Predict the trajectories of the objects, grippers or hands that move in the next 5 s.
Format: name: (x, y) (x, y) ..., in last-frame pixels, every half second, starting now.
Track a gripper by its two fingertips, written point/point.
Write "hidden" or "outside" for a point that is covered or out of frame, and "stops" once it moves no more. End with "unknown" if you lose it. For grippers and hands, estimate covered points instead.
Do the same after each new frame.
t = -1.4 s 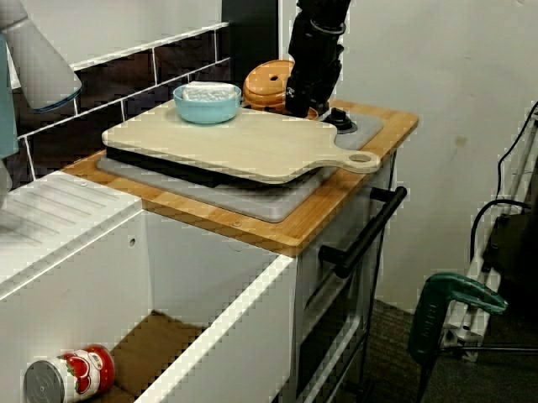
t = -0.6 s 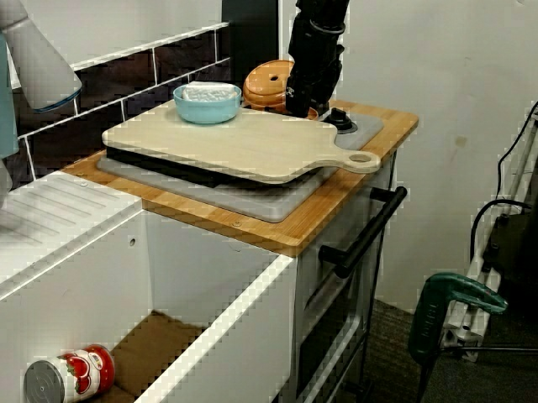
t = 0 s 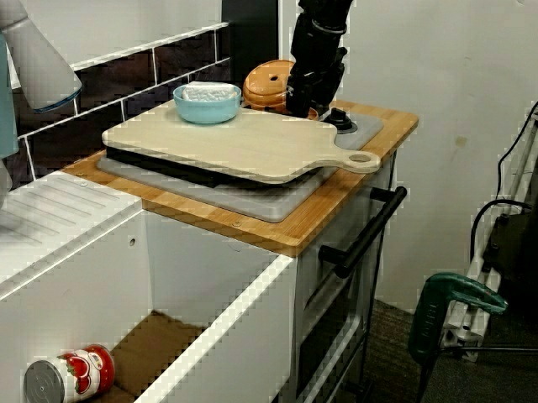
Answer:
orange frying pan: (276, 89) (276, 87) (276, 84) (276, 74) (275, 58) (274, 45) (268, 38) (262, 39) (256, 44) (262, 45) (268, 46)
black robot gripper: (298, 117)/(321, 113) (299, 117)/(320, 113) (300, 118)/(319, 114) (304, 109)/(320, 104) (308, 94)/(323, 86) (310, 80)/(323, 70) (302, 71)/(313, 60) (294, 70)/(305, 58) (288, 76)/(298, 63) (293, 76)/(303, 63) (298, 76)/(308, 62)

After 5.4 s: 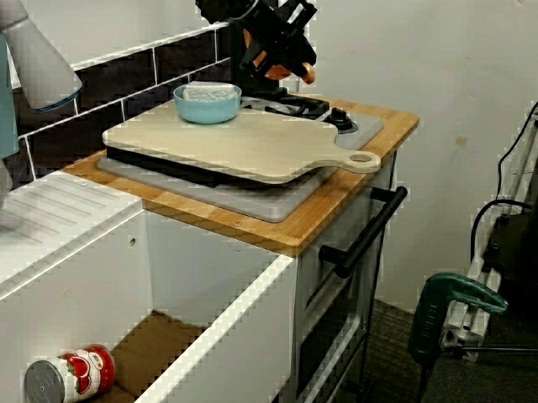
orange frying pan: (272, 46) (278, 54) (284, 62) (281, 72) (272, 83) (265, 92) stops
black robot gripper: (302, 76)/(313, 62) (307, 84)/(317, 71) (312, 92)/(321, 80) (308, 101)/(322, 84) (300, 109)/(321, 84) (294, 115)/(321, 85) (298, 113)/(328, 88) (298, 108)/(330, 86) (296, 101)/(328, 81) (295, 94)/(326, 77) (299, 92)/(330, 78)

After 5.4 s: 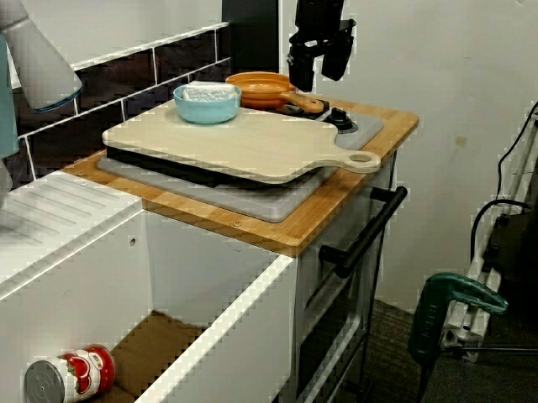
orange frying pan: (266, 92) (266, 92) (266, 92) (266, 92) (266, 92) (266, 92) (266, 92) (267, 92) (267, 80) (266, 64) (265, 44)
black robot gripper: (303, 91)/(334, 80) (301, 93)/(331, 81) (298, 95)/(328, 83) (296, 97)/(326, 84) (294, 104)/(324, 93) (293, 113)/(323, 104) (294, 118)/(321, 111) (296, 118)/(319, 111) (297, 107)/(319, 98) (298, 91)/(319, 82) (298, 73)/(320, 63)

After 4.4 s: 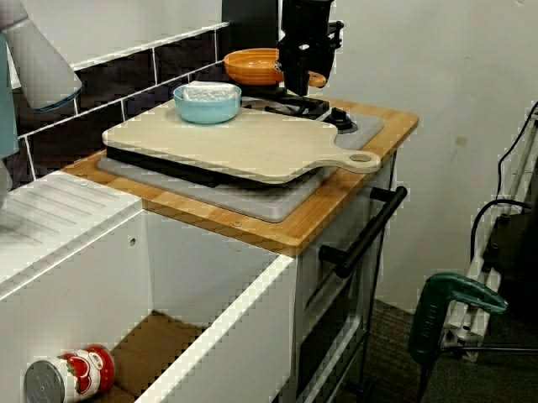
orange frying pan: (266, 68) (265, 48) (262, 33) (257, 25) (254, 34) (251, 46) (247, 63) (242, 86) (236, 108) (235, 120) (234, 132)
black robot gripper: (298, 95)/(319, 86) (298, 77)/(320, 67) (298, 64)/(320, 53) (297, 60)/(320, 48) (297, 70)/(320, 57) (297, 84)/(320, 70) (296, 102)/(319, 87) (293, 127)/(317, 111) (290, 152)/(315, 134) (286, 146)/(313, 126) (282, 141)/(312, 119)

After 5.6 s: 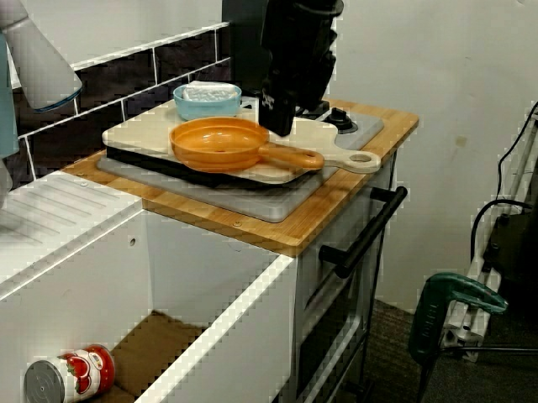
light blue bowl with white contents: (208, 102) (208, 102) (208, 102) (208, 102) (208, 102) (208, 102) (208, 102) (209, 102) (211, 102) (216, 93) (220, 84)
black robot gripper: (277, 134)/(309, 109) (253, 117)/(283, 94) (228, 100)/(257, 80) (209, 91)/(237, 73) (200, 97)/(229, 79) (193, 106)/(222, 88) (186, 116)/(215, 96) (185, 118)/(209, 101) (188, 115)/(202, 103) (192, 106)/(205, 94) (196, 97)/(209, 85)

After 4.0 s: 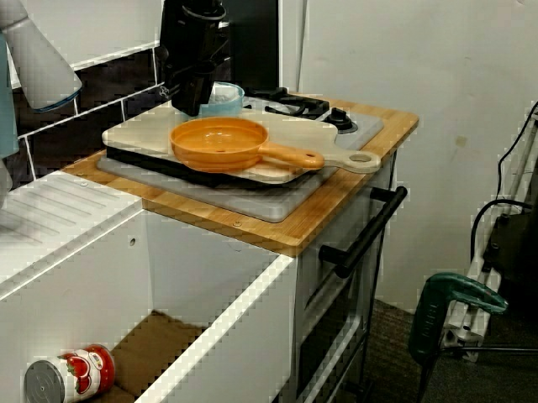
light blue bowl with white contents: (211, 102) (216, 93) (220, 84) (225, 74) (234, 87) (244, 106) (242, 111) (236, 113) (232, 121) (227, 128) (224, 133)
black robot gripper: (188, 115)/(202, 103) (192, 106)/(205, 94) (196, 97)/(209, 85) (200, 88)/(213, 77) (209, 103)/(223, 91) (220, 124)/(234, 111) (216, 129)/(232, 115) (210, 131)/(226, 116) (202, 138)/(224, 118) (194, 146)/(221, 120) (190, 150)/(219, 121)

